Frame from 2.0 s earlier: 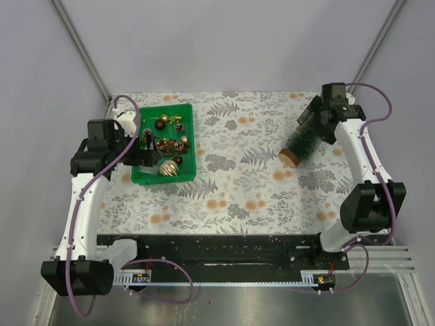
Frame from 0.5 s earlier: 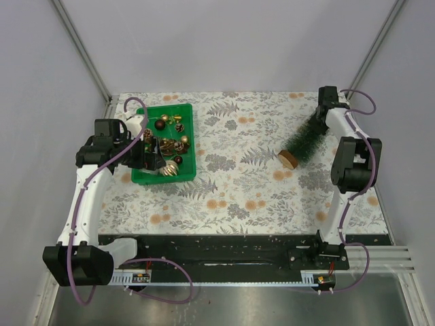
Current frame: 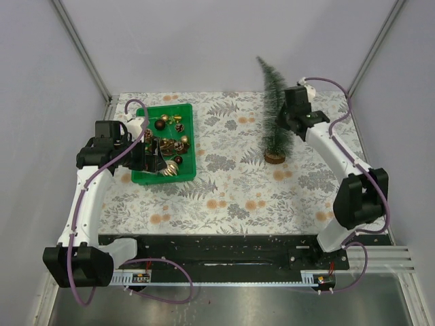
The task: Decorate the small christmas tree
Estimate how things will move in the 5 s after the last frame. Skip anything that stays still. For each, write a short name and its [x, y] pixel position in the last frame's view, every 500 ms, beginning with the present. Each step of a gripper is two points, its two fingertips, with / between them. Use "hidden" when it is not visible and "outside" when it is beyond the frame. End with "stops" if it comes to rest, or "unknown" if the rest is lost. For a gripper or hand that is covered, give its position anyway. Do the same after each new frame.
small christmas tree: [275, 115] [251, 128] [246, 138] [240, 149] [243, 148] [240, 152] stops
robot's left gripper: [146, 163]/[166, 165] [145, 163]/[166, 166] [146, 163]/[166, 167] [146, 163]/[166, 167] [147, 163]/[167, 167] [147, 163]/[167, 167] [148, 163]/[168, 167] [151, 161]/[171, 162] [150, 146]/[167, 143] [161, 146]/[175, 144] [180, 140]/[201, 139]
robot's right gripper: [279, 121]/[280, 121] [255, 135]/[255, 135] [248, 150]/[248, 150] [249, 157]/[249, 157] [250, 156]/[250, 156] [247, 165]/[252, 166] [245, 169]/[257, 172] [257, 169]/[274, 174] [266, 170]/[280, 173] [266, 169]/[280, 171] [266, 173]/[281, 175]

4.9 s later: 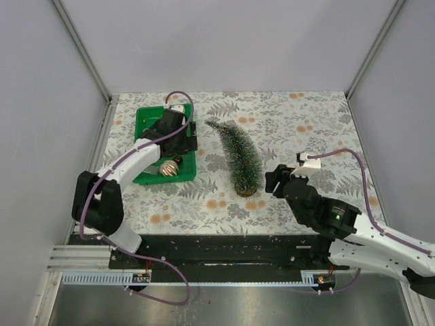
green plastic tray: [164, 144] [164, 144] [164, 144] [164, 144] [164, 144] [167, 144] [178, 145] [182, 144] stops
brown ribbon pinecone ornament: hidden [170, 146] [170, 146] [170, 146] hidden hidden hidden [186, 145] stops
wire lights with clear battery box: [150, 169] [150, 169] [150, 169] [150, 169] [150, 169] [152, 170] [169, 172] [179, 172] stops
large ribbed gold bauble: [169, 168] [169, 168] [169, 168] [169, 168] [169, 168] [170, 168] [188, 167] [202, 162] stops
dark brown bauble: hidden [160, 124] [160, 124] hidden [160, 124] [160, 125] [164, 127] [168, 128] hidden hidden hidden
copper brown bauble: hidden hidden hidden hidden hidden hidden [164, 162] [172, 162] stops
small dark bauble: [178, 160] [178, 160] [178, 160] [178, 160] [178, 160] [180, 159] [195, 158] [203, 154] stops
small gold bauble: hidden hidden hidden [184, 139] hidden hidden hidden hidden [200, 132] stops
brown pinecone: hidden [148, 134] [148, 134] hidden [148, 134] [148, 134] [155, 138] [159, 140] [160, 141] hidden hidden
robot's left gripper: [174, 147]/[195, 146] [177, 125]/[198, 123] [176, 121]/[196, 120] [165, 124]/[188, 120] [155, 151]/[173, 148] [176, 152]/[191, 151] [191, 148]/[203, 148] [195, 143]/[212, 145] [173, 124]/[193, 122] [176, 141]/[191, 140] [183, 136]/[188, 136]
robot's right gripper: [267, 173]/[282, 174] [262, 176]/[279, 177] [261, 177]/[279, 178] [261, 177]/[279, 178] [259, 180]/[276, 181] [261, 180]/[278, 181] [262, 181]/[279, 182] [262, 182]/[280, 183] [259, 182]/[277, 183] stops

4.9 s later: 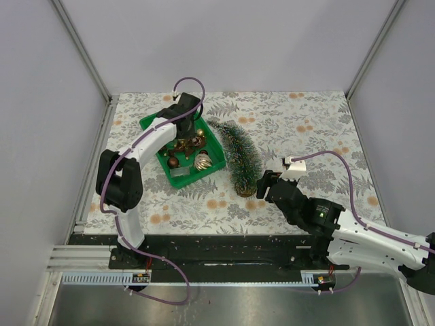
brown ribbon pinecone ornament: [186, 145] [186, 145] [185, 145] [182, 149] [178, 155] [172, 163] [178, 174] [170, 163] [153, 156] [146, 154] [153, 150]
wire lights with clear battery box: [179, 172] [179, 172] [179, 161] [177, 148] [173, 144] [169, 138] [171, 138] [164, 128] [152, 115] [144, 107] [144, 107]
robot's left gripper: [183, 136]/[188, 136] [187, 133]/[187, 133] [187, 117]/[187, 117] [181, 96]/[181, 96] [163, 87]/[163, 87] [147, 61]/[147, 61] [164, 76]/[164, 76] [143, 53]/[143, 53] [121, 26]/[121, 26] [102, 8]/[102, 8] [102, 8]/[102, 8]
robot's right gripper: [258, 181]/[275, 182] [258, 181]/[275, 182] [260, 179]/[277, 180] [261, 169]/[278, 169] [261, 163]/[279, 163] [260, 160]/[278, 158] [256, 160]/[273, 158] [252, 161]/[270, 158] [252, 160]/[269, 157] [241, 165]/[259, 160] [191, 176]/[212, 162]

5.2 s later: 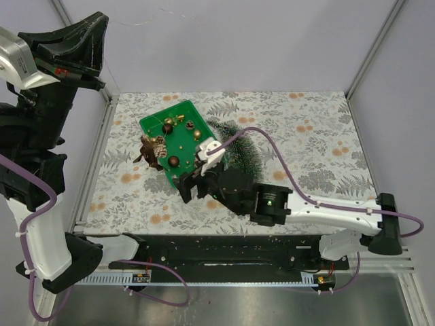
brown ribbon pinecone ornament: [151, 151] [145, 155] [142, 162] [166, 182] [195, 205] [194, 205] [194, 205] stops
wire lights with clear battery box: [144, 107] [141, 110] [142, 112] [139, 109] [135, 106] [129, 113] [124, 120] [116, 140] [112, 154] [112, 160] [112, 163]
copper brown bauble: [173, 162] hidden hidden hidden [165, 147] stops
robot's left gripper: [101, 11]/[101, 11] [94, 23]/[94, 23] [99, 24]/[99, 24] [97, 20]/[97, 20] [74, 7]/[74, 7] outside outside outside outside stops
robot's right gripper: [173, 179]/[195, 163] [144, 163]/[166, 146] [143, 156]/[154, 148] [168, 172]/[177, 165] [167, 159]/[188, 148] [167, 167]/[187, 154] [189, 208]/[208, 191] [196, 218]/[213, 204] [198, 204]/[203, 200] [193, 192]/[209, 181] [189, 207]/[206, 194]

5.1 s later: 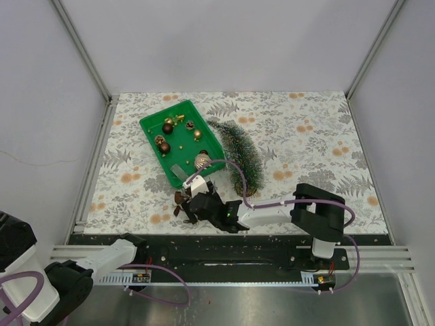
brown ribbon pinecone ornament: [190, 205] [191, 204] [200, 194] [226, 171] [262, 138] [279, 132] [280, 147] [285, 157] stops
wire lights with clear battery box: [112, 163] [112, 161] [112, 161] [112, 161] [112, 161] [112, 161] [112, 160] [112, 155] [113, 148] stops
robot's right gripper: [190, 209]/[206, 197] [197, 212]/[205, 206] [206, 198]/[216, 193] [229, 186]/[239, 180] [266, 149]/[280, 145] [289, 121]/[300, 123] [287, 141]/[297, 144] [286, 119]/[309, 127] [180, 132]/[207, 113] [163, 182]/[179, 163] [182, 181]/[182, 181]

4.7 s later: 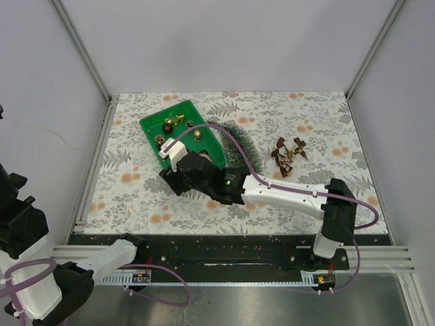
wire lights with clear battery box: [113, 150] [112, 149] [129, 139] [134, 141] [139, 152] [148, 137] [158, 121] [158, 116] [158, 114] [158, 115] [180, 156]
robot's left gripper: outside outside outside outside outside outside outside [102, 8]/[102, 8] [100, 18]/[100, 18] [100, 23]/[100, 23] [82, 17]/[129, 49]
robot's right gripper: [168, 181]/[180, 168] [182, 178]/[182, 178] [175, 144]/[175, 144] [178, 148]/[178, 148] [183, 169]/[190, 163] [191, 166]/[208, 149] [152, 123]/[173, 93] [126, 150]/[140, 118] [116, 147]/[128, 120] [111, 141]/[115, 132] [133, 94]/[133, 94]

